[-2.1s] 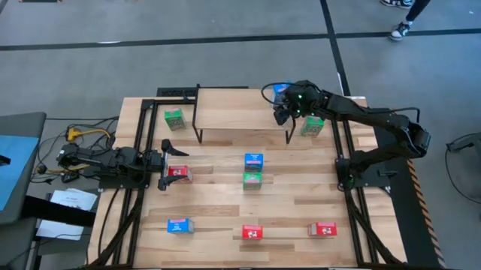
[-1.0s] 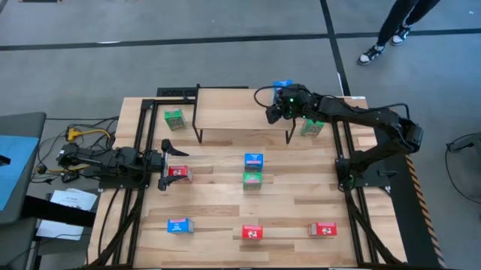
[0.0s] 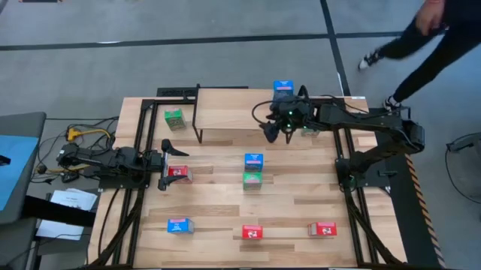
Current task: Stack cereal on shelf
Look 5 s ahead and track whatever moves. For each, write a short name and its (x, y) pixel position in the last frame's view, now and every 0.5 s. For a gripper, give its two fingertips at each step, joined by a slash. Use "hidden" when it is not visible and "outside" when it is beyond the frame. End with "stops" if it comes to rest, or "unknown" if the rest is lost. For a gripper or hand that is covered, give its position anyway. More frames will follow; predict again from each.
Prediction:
robot's left gripper: (189, 156)/(188, 176) (189, 156)/(188, 176) (189, 156)/(188, 176) (189, 156)/(188, 176) (189, 151)/(189, 171) (187, 151)/(185, 171) (186, 151)/(182, 168) (180, 139)/(180, 159) (178, 141)/(180, 161) (181, 151)/(183, 170) (181, 156)/(183, 175)
robot's right gripper: (259, 126)/(266, 117) (255, 140)/(260, 130) (252, 149)/(257, 137) (249, 151)/(252, 138) (249, 152)/(252, 138) (249, 148)/(252, 135) (249, 148)/(252, 134) (249, 148)/(252, 134) (250, 148)/(253, 135) stops

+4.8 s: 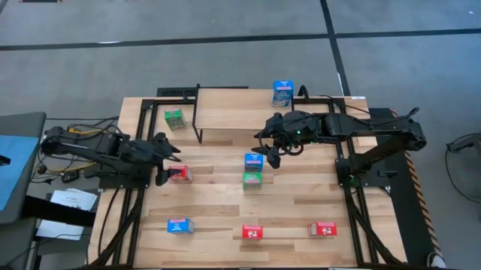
red cereal box: (180, 174) (180, 174) (180, 174) (180, 174) (180, 174) (180, 174) (180, 174) (182, 173) (194, 161) (209, 148) (220, 143)
robot's left gripper: (182, 152)/(183, 171) (180, 158)/(182, 176) (179, 161)/(181, 179) (179, 162)/(182, 180) (178, 164)/(181, 178) (178, 164)/(181, 178) (179, 167)/(180, 177) (180, 168)/(181, 177) (190, 153)/(192, 163) (203, 142)/(205, 153) (214, 137)/(216, 148)
robot's right gripper: (251, 150)/(254, 136) (252, 150)/(256, 137) (252, 150)/(256, 137) (252, 150)/(255, 137) (252, 150)/(256, 137) (252, 150)/(256, 137) (252, 150)/(256, 137) (252, 150)/(256, 137) (253, 151)/(255, 137) (253, 151)/(252, 135) (243, 143)/(243, 125)

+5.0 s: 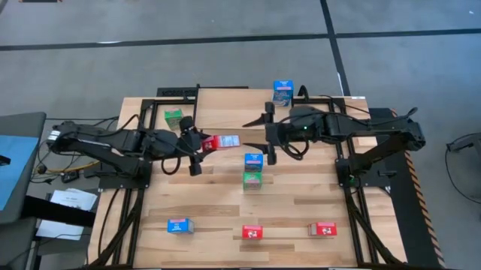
red cereal box: (220, 143) (225, 142) (227, 143) (230, 145) (231, 145) (231, 144) (231, 144) (231, 144) (234, 141) (247, 131) (262, 128)
robot's left gripper: (214, 137)/(217, 148) (218, 136)/(220, 148) (219, 136)/(221, 148) (223, 139)/(225, 150) (224, 138)/(225, 150) (224, 138)/(226, 149) (224, 138)/(226, 149) (224, 136)/(226, 151) (217, 129)/(221, 146) stops
robot's right gripper: (243, 143)/(242, 125) (240, 138)/(240, 119) (238, 148)/(237, 130) (232, 152)/(230, 135) (232, 152)/(231, 135) (233, 151)/(233, 135) (233, 149)/(233, 136) (233, 150)/(233, 136) (235, 149)/(234, 136) (249, 134)/(249, 121) (268, 134)/(268, 121)

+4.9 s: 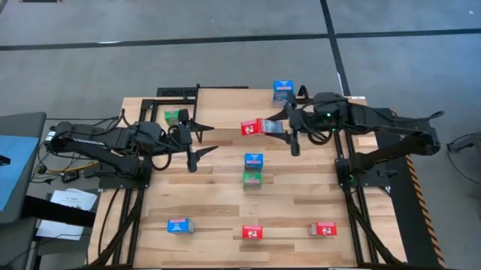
red cereal box: (262, 127) (265, 131) (260, 124) (253, 116) (247, 113) stops
robot's right gripper: (265, 133)/(265, 119) (271, 140)/(271, 127) (264, 125)/(267, 115) (253, 120)/(257, 110) (247, 117)/(252, 108) (247, 114)/(251, 106) (246, 116)/(252, 107) (247, 118)/(253, 108) (253, 117)/(259, 108) (253, 133)/(258, 123) (248, 139)/(252, 132)

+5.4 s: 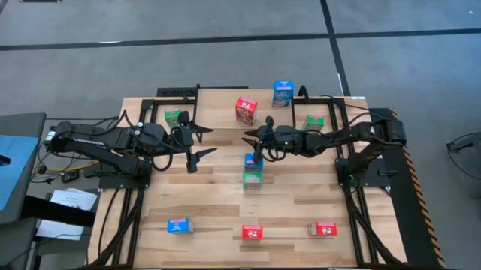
red cereal box: (246, 111) (246, 110) (247, 107) (248, 103) stops
robot's right gripper: (241, 137)/(244, 131) (241, 128)/(245, 123) (244, 122)/(248, 117) (244, 120)/(248, 115) (244, 121)/(247, 116) (242, 122)/(246, 117) (231, 126)/(234, 121) (238, 120)/(242, 115) (240, 116)/(244, 111) (241, 113)/(245, 109) (237, 113)/(241, 109)

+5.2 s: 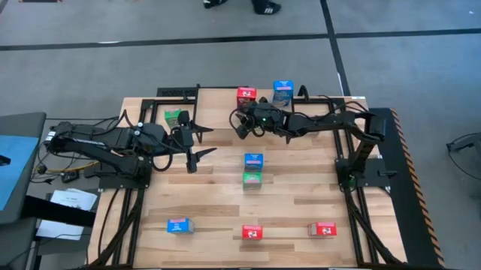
robot's left gripper: (214, 130)/(217, 147) (214, 130)/(217, 147) (214, 130)/(217, 147) (214, 130)/(217, 147) (214, 130)/(217, 147) (214, 130)/(217, 147) (214, 130)/(217, 147) (214, 130)/(217, 147) (214, 130)/(217, 147) (211, 128)/(215, 144) (196, 97)/(204, 111)
robot's right gripper: (236, 114)/(240, 109) (237, 114)/(241, 109) (240, 110)/(243, 105) (239, 120)/(243, 115) (246, 118)/(250, 113) (251, 113)/(255, 108) (252, 108)/(257, 104) (251, 111)/(255, 106) (247, 117)/(252, 112) (254, 118)/(258, 112) (266, 120)/(270, 113)

